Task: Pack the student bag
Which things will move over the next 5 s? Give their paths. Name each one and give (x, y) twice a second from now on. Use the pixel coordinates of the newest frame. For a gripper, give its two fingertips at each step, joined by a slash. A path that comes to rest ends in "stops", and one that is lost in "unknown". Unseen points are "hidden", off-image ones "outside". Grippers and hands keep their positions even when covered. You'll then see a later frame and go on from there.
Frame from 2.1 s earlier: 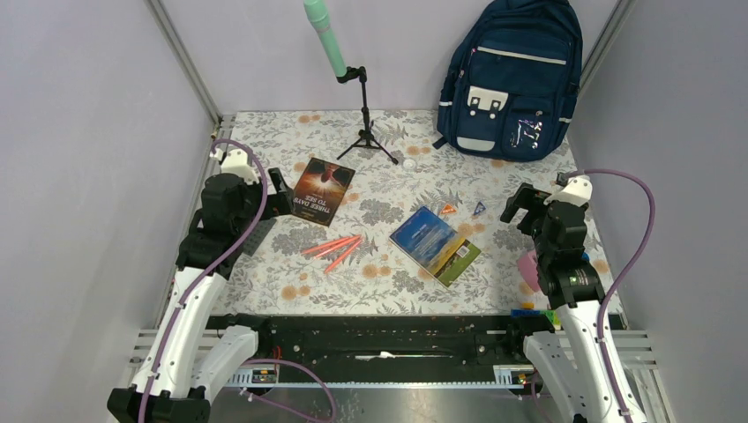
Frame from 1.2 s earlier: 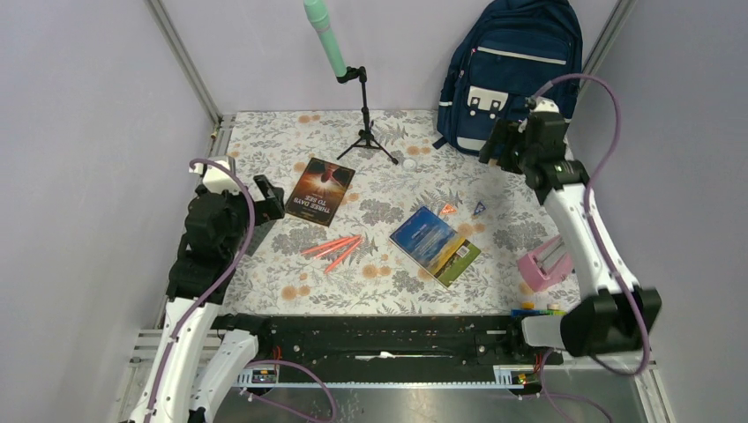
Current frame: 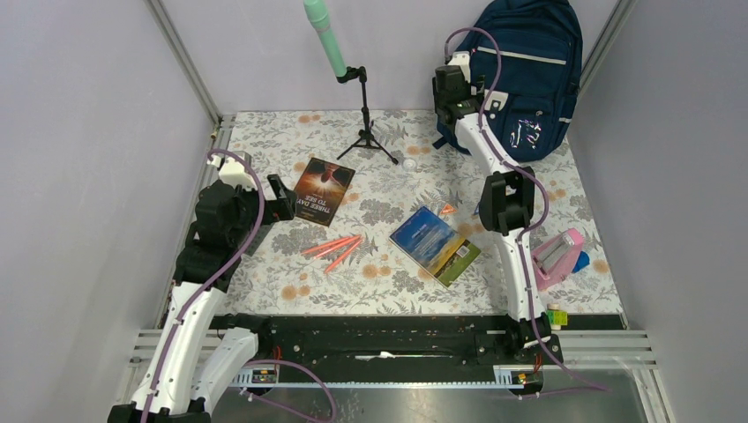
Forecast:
navy blue backpack: (512, 77) (513, 77) (513, 84) (514, 90) (514, 101) (509, 133) (505, 164) stops
robot's left gripper: (261, 196)/(296, 193) (263, 196)/(297, 194) (264, 197)/(298, 194) (267, 197)/(301, 195) (305, 196)/(336, 201) (394, 168)/(421, 170) (427, 159)/(451, 157) (431, 176)/(453, 169) (445, 173)/(464, 164) (456, 177)/(462, 174) (463, 173)/(465, 173)
robot's right gripper: (451, 103)/(479, 102) (457, 98)/(479, 96) (468, 93)/(469, 93) (473, 102)/(473, 102) (476, 112)/(476, 112) (476, 112)/(476, 112) (482, 115)/(506, 121) (489, 133)/(519, 142) (494, 154)/(526, 162) (494, 164)/(525, 172) (496, 171)/(528, 178)

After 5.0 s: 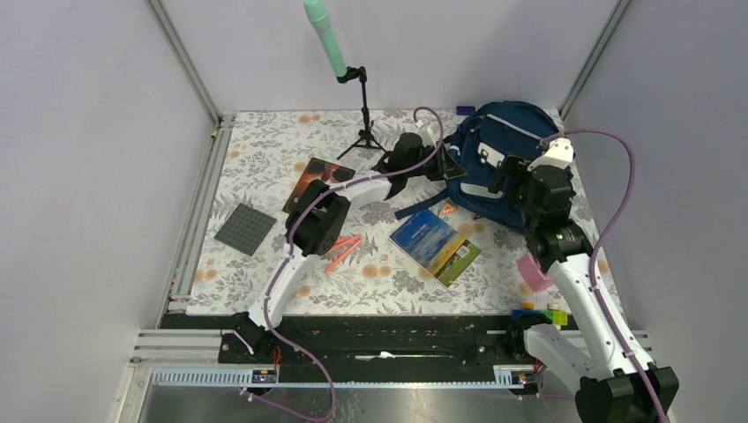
navy blue backpack: (505, 164) (518, 158) (526, 161) (532, 166) (531, 172) (528, 181) (527, 173) (495, 164) (462, 156) (420, 170) (400, 188)
pink plastic case: (553, 262) (553, 262) (553, 262) (554, 265) (555, 272) (557, 282) stops
small blue triangular piece: (479, 214) (479, 214) hidden hidden hidden hidden hidden hidden hidden hidden (469, 234)
robot's left gripper: (464, 173)/(466, 172) (485, 168)/(488, 170) (489, 179)/(492, 183) (498, 189)/(500, 194) (498, 194)/(500, 199) (496, 198)/(499, 202) (493, 177)/(512, 208) (466, 156)/(491, 196) (367, 154)/(397, 177) (336, 148)/(361, 154) (331, 154)/(353, 147)
robot's right gripper: (496, 171)/(528, 179) (504, 173)/(539, 184) (534, 117)/(566, 138) (542, 105)/(573, 128) (543, 115)/(563, 133) (550, 127)/(551, 128) (544, 116)/(546, 117) (547, 98)/(549, 99) (490, 110)/(492, 110) (428, 142)/(429, 141) (413, 160)/(414, 159)

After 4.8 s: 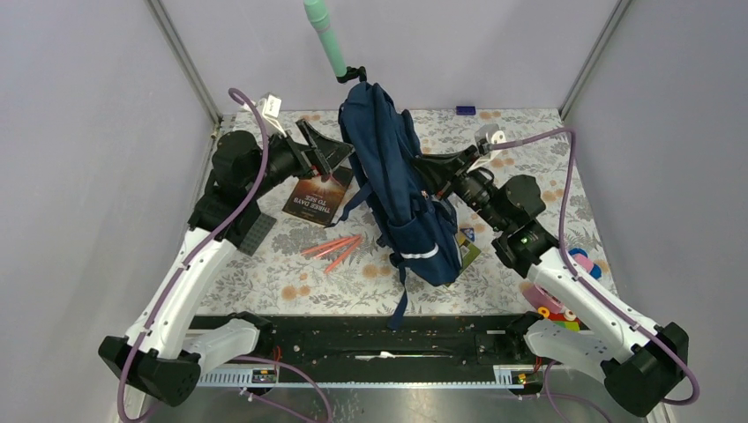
navy blue backpack: (400, 185) (402, 195) (402, 200) (401, 204) (400, 203) (386, 198) (380, 209) (379, 227) (375, 233) (370, 239) (368, 242)
robot's left gripper: (330, 151)/(353, 146) (332, 144)/(354, 137) (324, 147)/(349, 138) (323, 154)/(345, 146) (345, 147)/(346, 147) (351, 146)/(352, 147) (351, 168)/(352, 170) (350, 186)/(351, 188) (348, 193)/(348, 195) (344, 199)/(344, 202) (344, 199)/(344, 202)
robot's right gripper: (414, 156)/(415, 155) (407, 173)/(408, 172) (401, 179)/(402, 178) (398, 181)/(399, 180) (395, 183)/(396, 182) (392, 198)/(412, 178) (420, 206)/(447, 187) (442, 201)/(469, 177) (459, 189)/(491, 181) (460, 222)/(471, 232) (467, 211)/(466, 224)

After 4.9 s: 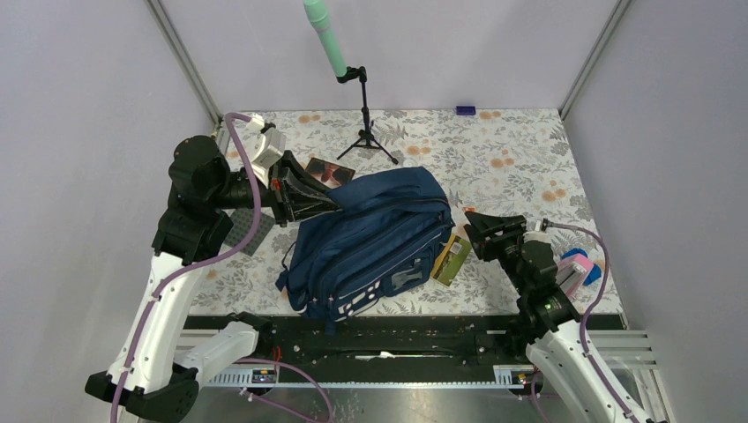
robot's right gripper: (467, 212)/(466, 224) (454, 215)/(452, 228) (454, 208)/(451, 218) (454, 204)/(452, 212) (452, 209)/(452, 209) (455, 206)/(455, 206) (455, 194)/(455, 194) (452, 187)/(452, 187) (448, 174)/(448, 174) (436, 167)/(436, 167) (426, 159)/(426, 159)

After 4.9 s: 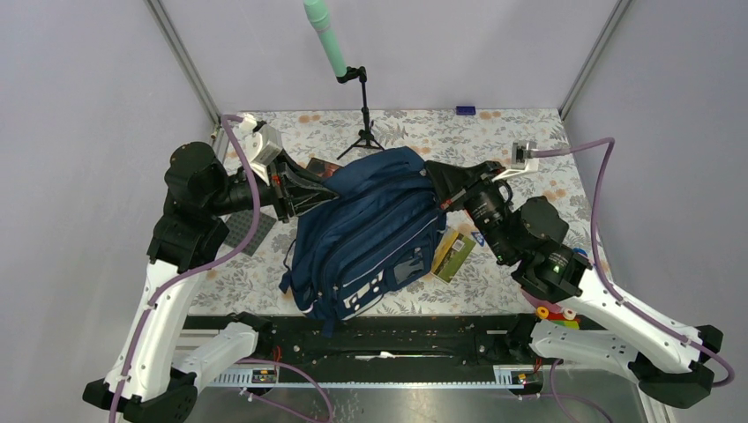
robot's left gripper: (339, 188)/(339, 190) (337, 185)/(338, 187) (337, 185)/(337, 187) (337, 186)/(338, 187) (337, 186)/(338, 188) (336, 189)/(337, 191) (336, 188)/(337, 190) (335, 186)/(336, 187) (335, 183)/(335, 185) (334, 181)/(335, 182) (333, 171)/(334, 173)
robot's right gripper: (427, 160)/(427, 160) (405, 150)/(405, 150) (368, 161)/(368, 161) (341, 182)/(341, 182) (334, 195)/(334, 195) (319, 207)/(319, 207) (295, 236)/(295, 236) (289, 263)/(289, 263) (289, 284)/(289, 284) (289, 309)/(299, 277) (363, 234)/(393, 191)

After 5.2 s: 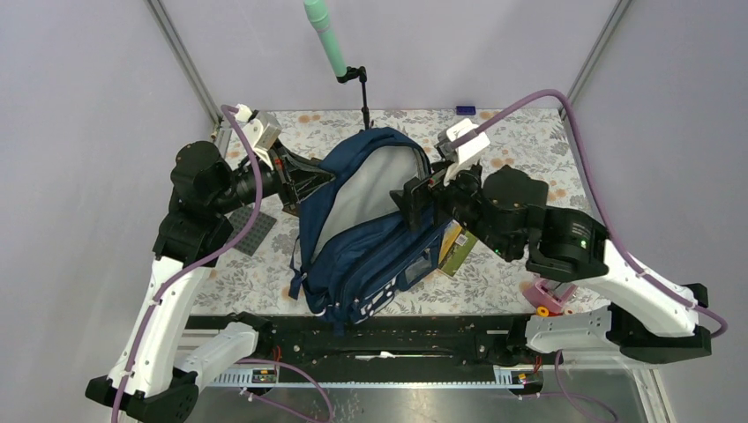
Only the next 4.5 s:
navy blue backpack: (369, 224) (368, 222) (372, 221) (373, 223) (382, 220) (431, 200) (485, 200) (455, 197) (466, 210) (459, 211)
robot's left gripper: (333, 170)/(334, 171) (337, 166)/(338, 167) (341, 165)/(342, 166) (344, 165)/(345, 167) (343, 161)/(344, 163) (336, 120)/(356, 143) (269, 159)/(300, 151) (267, 196)/(294, 184) (276, 199)/(303, 188) (285, 208)/(312, 199)
robot's right gripper: (391, 190)/(429, 165) (414, 191)/(431, 186) (422, 190)/(461, 176) (411, 164)/(445, 138) (417, 146)/(417, 146) (487, 127)/(487, 127) (521, 112)/(521, 112) (508, 115)/(508, 115) (504, 124)/(504, 124) (503, 127)/(503, 127)

